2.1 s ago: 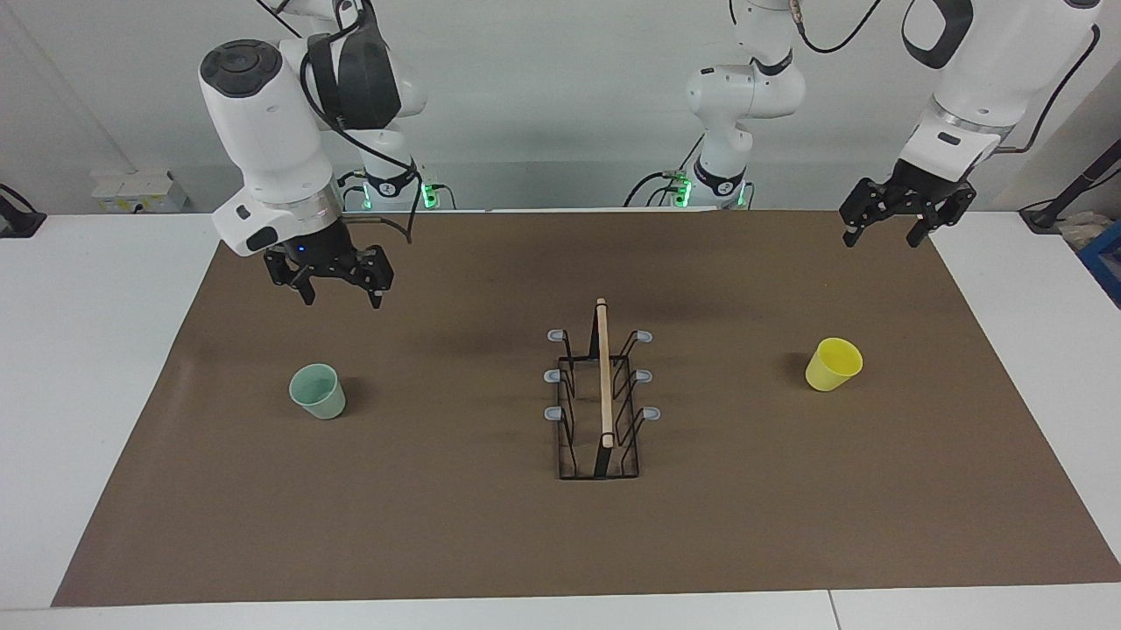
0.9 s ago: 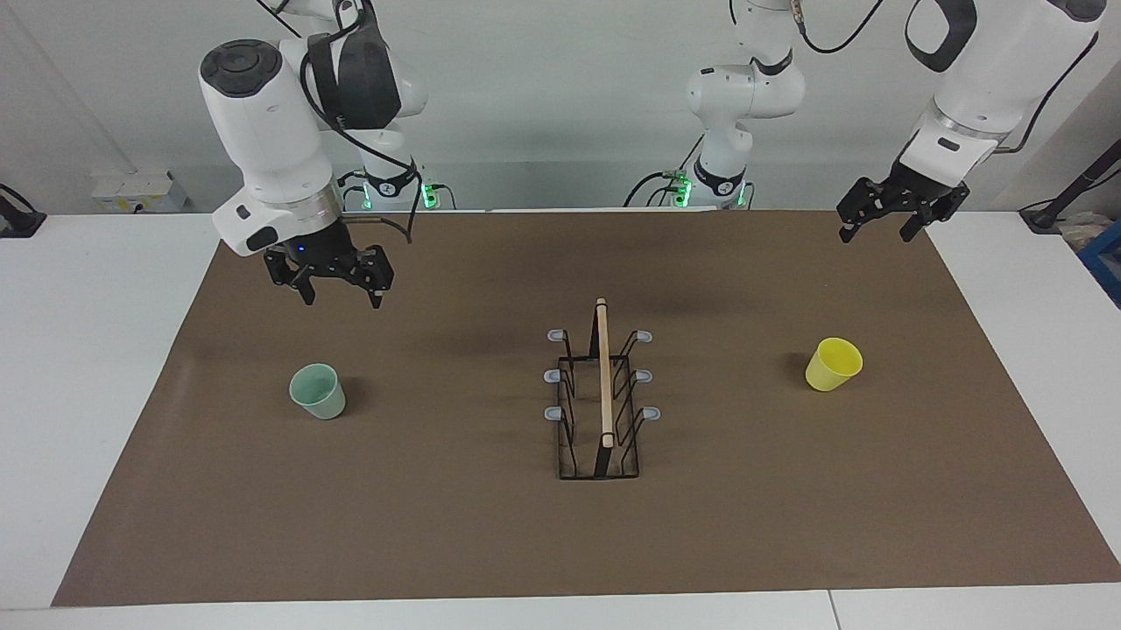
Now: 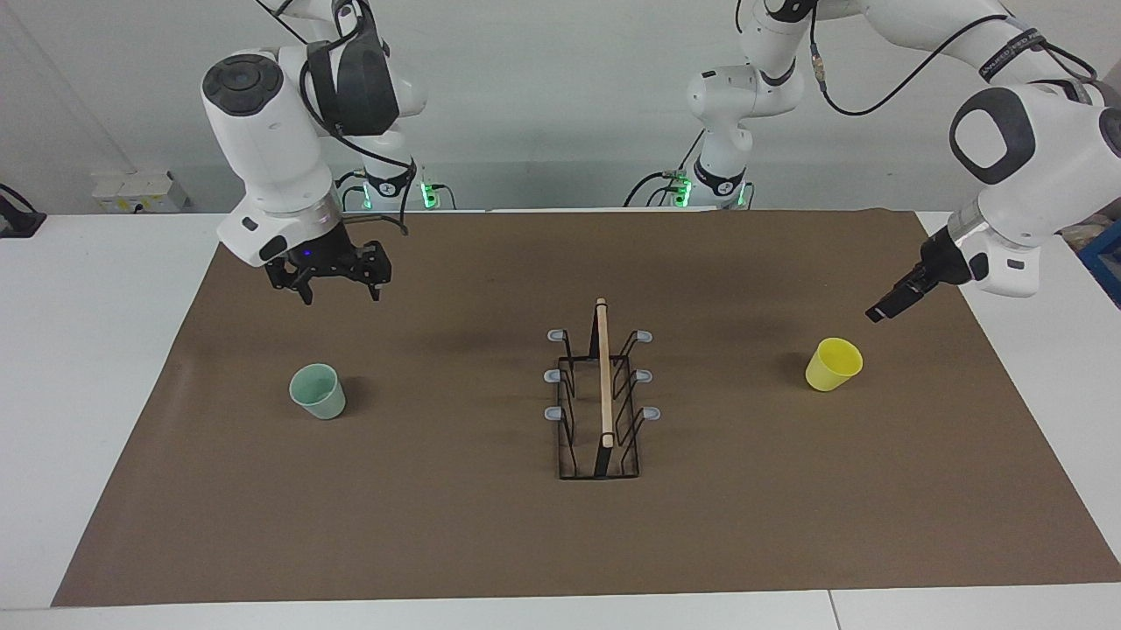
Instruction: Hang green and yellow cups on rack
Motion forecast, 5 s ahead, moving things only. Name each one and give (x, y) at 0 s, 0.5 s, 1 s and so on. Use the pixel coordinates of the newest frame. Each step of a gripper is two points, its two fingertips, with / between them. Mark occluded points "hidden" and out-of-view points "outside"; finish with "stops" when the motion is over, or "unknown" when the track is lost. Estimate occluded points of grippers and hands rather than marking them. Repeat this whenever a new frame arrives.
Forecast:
yellow cup: (834, 364) (834, 364) (834, 364) (834, 364) (834, 364) (833, 365) (841, 361) (837, 336) (809, 307) (746, 314) (723, 327)
robot's left gripper: (874, 315)/(901, 288) (880, 360)/(884, 320) (902, 399)/(887, 356) (877, 400)/(856, 358) (848, 385)/(823, 345) (837, 390)/(805, 353) (834, 388)/(808, 361) (863, 357)/(835, 333) (813, 335)/(800, 313) (733, 339)/(742, 320) (712, 346)/(735, 332)
robot's right gripper: (311, 300)/(373, 296) (298, 301)/(358, 289) (291, 312)/(338, 284) (303, 349)/(336, 315) (331, 394)/(349, 356) (349, 412)/(359, 372) (348, 417)/(355, 377) (331, 420)/(340, 380) (322, 421)/(329, 382) (309, 419)/(321, 381) (308, 408)/(316, 383)

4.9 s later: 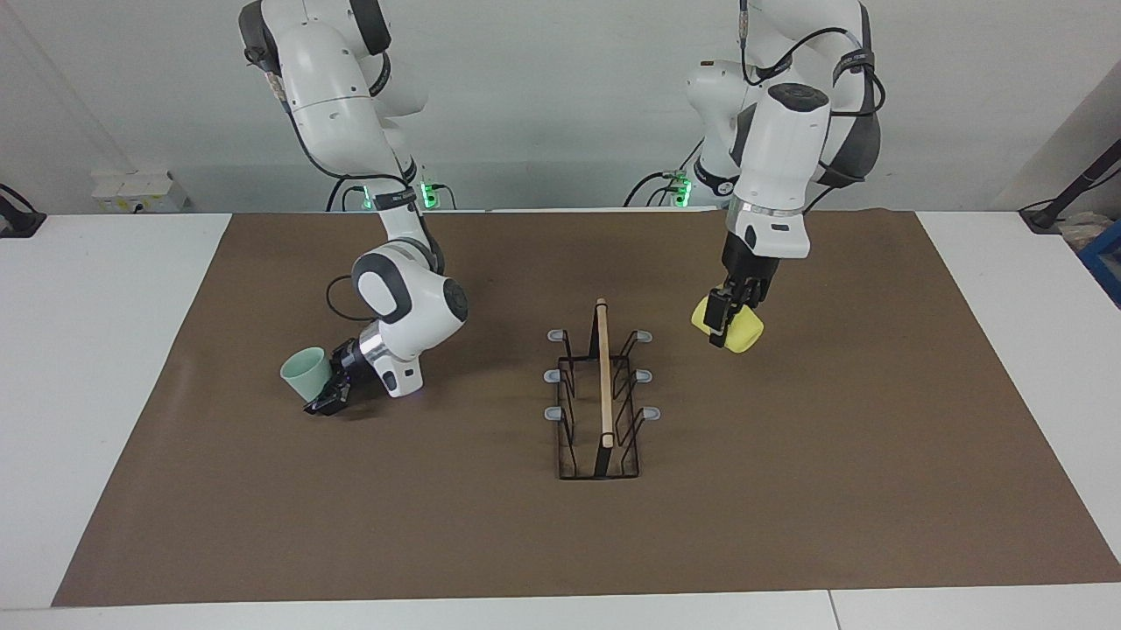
green cup: (310, 374) (309, 370) (318, 367) (344, 361) (383, 359) (433, 348) (474, 345) (527, 334) (558, 320) (566, 315) (527, 321)
yellow cup: (729, 324) (705, 337) (686, 342) (665, 339) (645, 345) (640, 352) stops
robot's left gripper: (718, 344)/(738, 329) (690, 358)/(720, 348) (665, 361)/(694, 352) (653, 362)/(683, 353) (636, 352)/(668, 341) (636, 343)/(678, 329) (695, 348)/(741, 332) (786, 344)/(837, 327) (840, 297)/(896, 290) (900, 240)/(959, 242) (883, 232)/(943, 234)
robot's right gripper: (308, 411)/(317, 382) (305, 407)/(313, 382) (315, 408)/(330, 385) (350, 398)/(372, 376) (376, 396)/(403, 375) (426, 378)/(457, 359) (471, 381)/(506, 359) (529, 372)/(564, 348) (555, 358)/(589, 335) (582, 343)/(613, 319) (528, 356)/(557, 327)

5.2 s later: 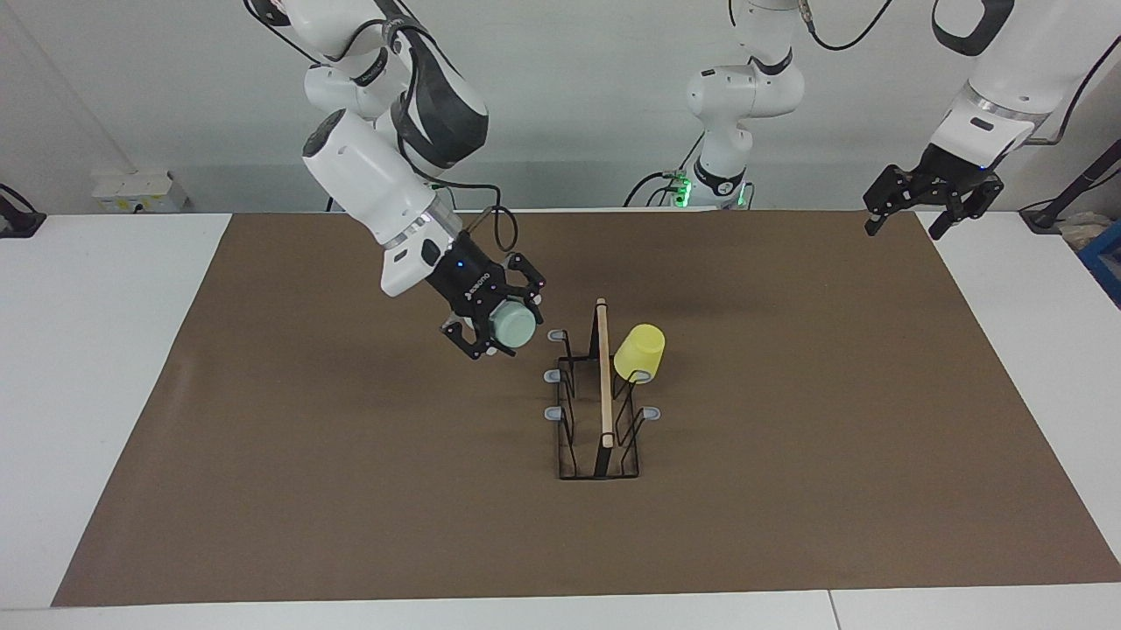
green cup: (506, 324) (442, 318) (397, 305) (401, 294) (435, 289) (524, 299) (544, 322) (563, 329) (565, 342) stops
robot's left gripper: (874, 230)/(933, 233) (860, 228)/(918, 231) (861, 228)/(920, 230) (854, 229)/(913, 231) (837, 226)/(897, 230) (847, 225)/(906, 228) stops
robot's right gripper: (513, 357)/(540, 327) (449, 356)/(471, 320) (428, 339)/(446, 298) (414, 316)/(430, 272) (454, 319)/(474, 278) (536, 323)/(558, 288) (558, 344)/(579, 312) (576, 353)/(597, 324) (578, 365)/(597, 337) stops

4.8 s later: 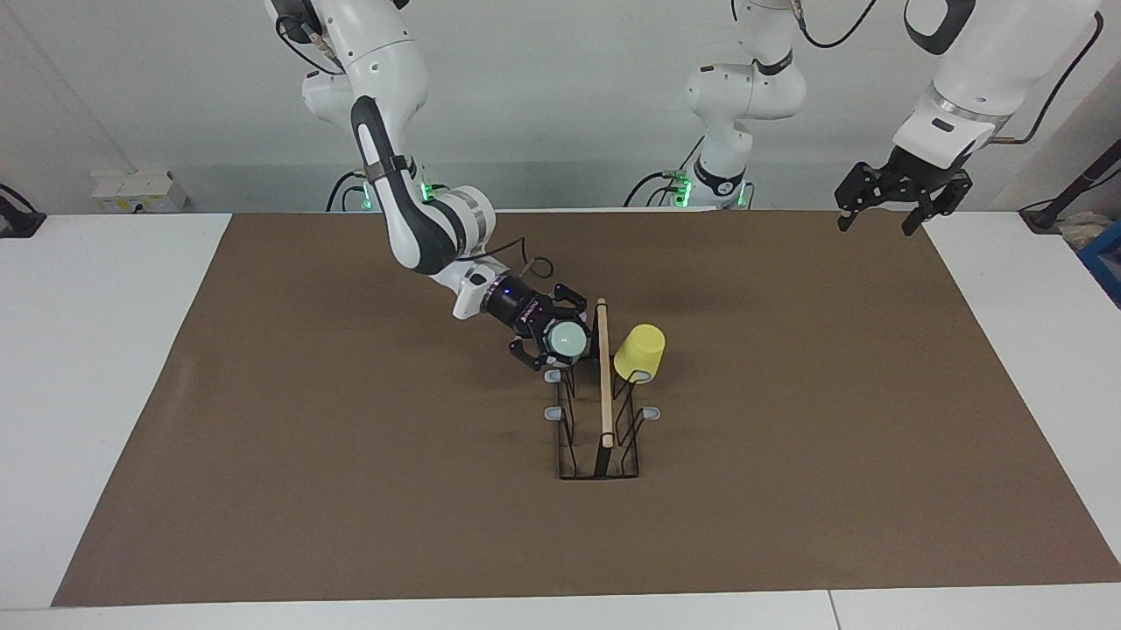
robot's right gripper: (576, 364)/(595, 338) (562, 370)/(593, 330) (561, 351)/(599, 313) (529, 368)/(565, 333) (472, 388)/(499, 349) (415, 383)/(435, 334) (383, 356)/(407, 304) (325, 339)/(365, 293) (325, 296)/(380, 268) (318, 275)/(377, 262) (272, 276)/(335, 273)

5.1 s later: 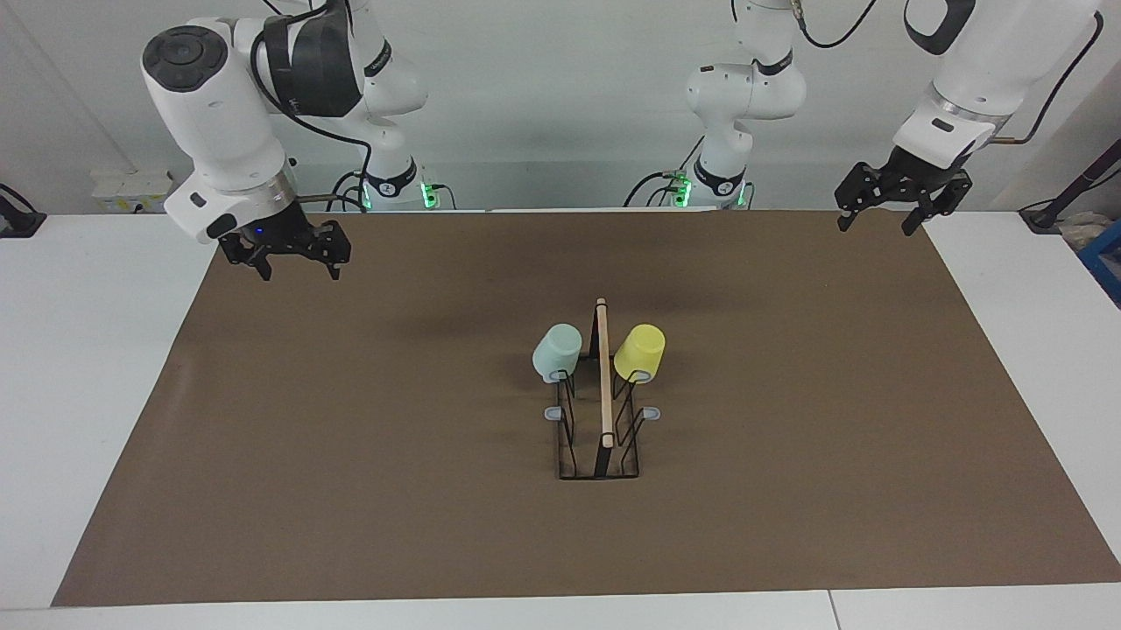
robot's right gripper: (270, 275)/(333, 275) (301, 263)/(362, 271) (302, 262)/(362, 272) (324, 257)/(383, 264) stops

